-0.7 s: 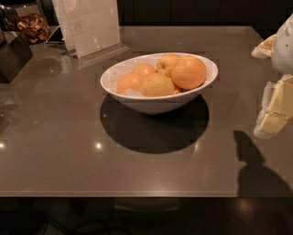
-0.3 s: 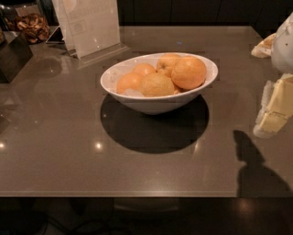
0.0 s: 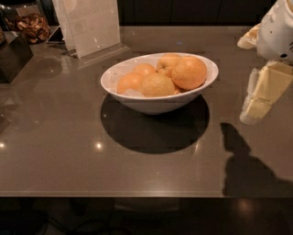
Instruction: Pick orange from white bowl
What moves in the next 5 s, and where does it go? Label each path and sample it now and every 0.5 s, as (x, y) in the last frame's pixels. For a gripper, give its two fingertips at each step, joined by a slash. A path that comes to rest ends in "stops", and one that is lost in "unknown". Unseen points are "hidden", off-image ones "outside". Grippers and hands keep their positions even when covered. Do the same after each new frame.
robot gripper: (247, 120)/(240, 44) (222, 96)/(214, 30) (210, 86)/(202, 25) (203, 82)/(196, 25) (195, 76)/(190, 21) (188, 74)/(185, 31) (187, 78)/(186, 36) (188, 83)/(188, 39) (188, 86)/(188, 43) (186, 88)/(186, 47) (184, 88)/(186, 51)

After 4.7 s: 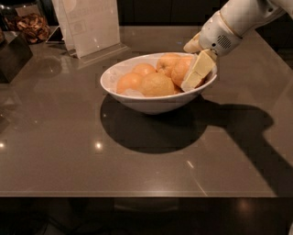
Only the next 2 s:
large orange: (189, 73) (189, 72) (188, 71) (189, 68) (192, 61)
robot gripper: (185, 89)/(186, 49) (184, 88)/(186, 52) (183, 87)/(187, 55) (182, 85)/(188, 55) (184, 79)/(191, 47)

